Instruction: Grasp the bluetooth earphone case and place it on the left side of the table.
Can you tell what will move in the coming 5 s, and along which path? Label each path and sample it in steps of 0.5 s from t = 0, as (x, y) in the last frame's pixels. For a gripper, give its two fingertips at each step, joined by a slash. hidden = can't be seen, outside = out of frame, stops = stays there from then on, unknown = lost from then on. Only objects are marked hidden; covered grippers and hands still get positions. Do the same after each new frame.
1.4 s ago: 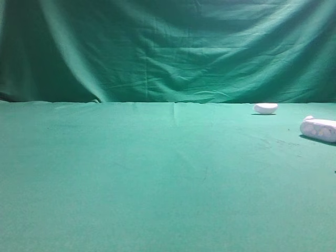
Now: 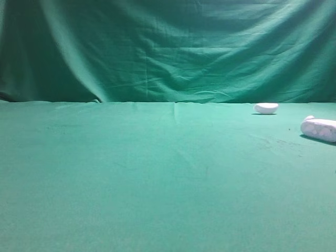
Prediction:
white earphone case: (320, 130) (320, 130) (320, 130) (320, 130) (320, 130) (308, 112) (242, 84) (81, 77) (20, 121) (15, 128) (15, 128)
black robot gripper: outside outside outside (306, 104)/(335, 104) (304, 129)/(335, 129) (290, 119)/(324, 117) (224, 89)/(258, 87) (63, 81)/(100, 82) (1, 129)/(42, 127) (1, 112)/(52, 113) (6, 25)/(46, 33)

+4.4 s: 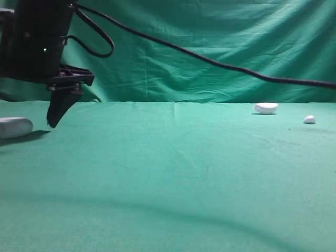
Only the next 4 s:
black robot gripper: (0, 128)/(52, 128) (6, 25)/(46, 33) outside outside outside outside outside outside outside

